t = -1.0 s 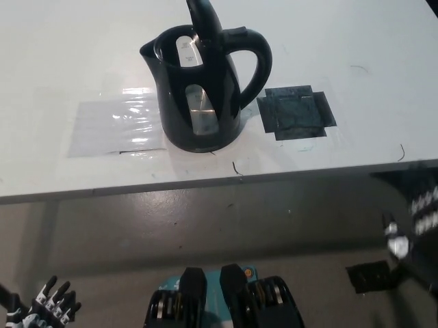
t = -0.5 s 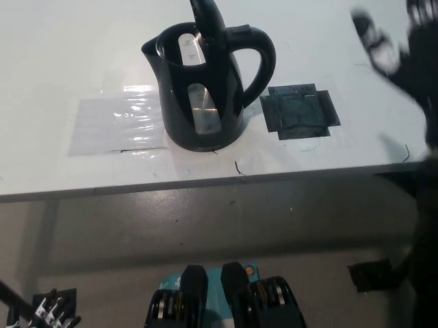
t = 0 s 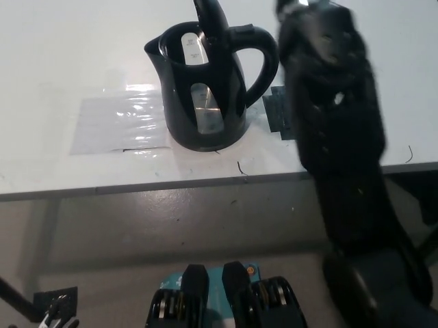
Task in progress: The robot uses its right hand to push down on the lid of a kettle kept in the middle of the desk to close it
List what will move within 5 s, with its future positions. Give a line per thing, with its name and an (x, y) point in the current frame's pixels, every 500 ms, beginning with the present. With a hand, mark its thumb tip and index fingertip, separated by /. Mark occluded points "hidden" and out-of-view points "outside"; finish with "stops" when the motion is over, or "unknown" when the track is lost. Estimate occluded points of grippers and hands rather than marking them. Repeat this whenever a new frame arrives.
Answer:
black kettle lid: (211, 14) (205, 14) (194, 20) (179, 34) (182, 40) (188, 42) (186, 43) (187, 40) (189, 41) (187, 42) (184, 44)
left robot hand: (12, 326)/(56, 301) (27, 326)/(73, 303) (45, 325)/(93, 300) (66, 322)/(112, 298) (76, 319)/(121, 296) (76, 318)/(122, 294) (71, 315)/(117, 289) (67, 317)/(112, 292) (63, 317)/(109, 293) (43, 313)/(89, 288) (8, 314)/(57, 288)
right robot hand: outside outside outside (157, 0)/(184, 0) (137, 0)/(169, 0) (137, 1)/(166, 0) (164, 2)/(191, 0) (167, 16)/(205, 0) (211, 75)/(248, 34) (323, 205)/(358, 157) (361, 262)/(402, 207)

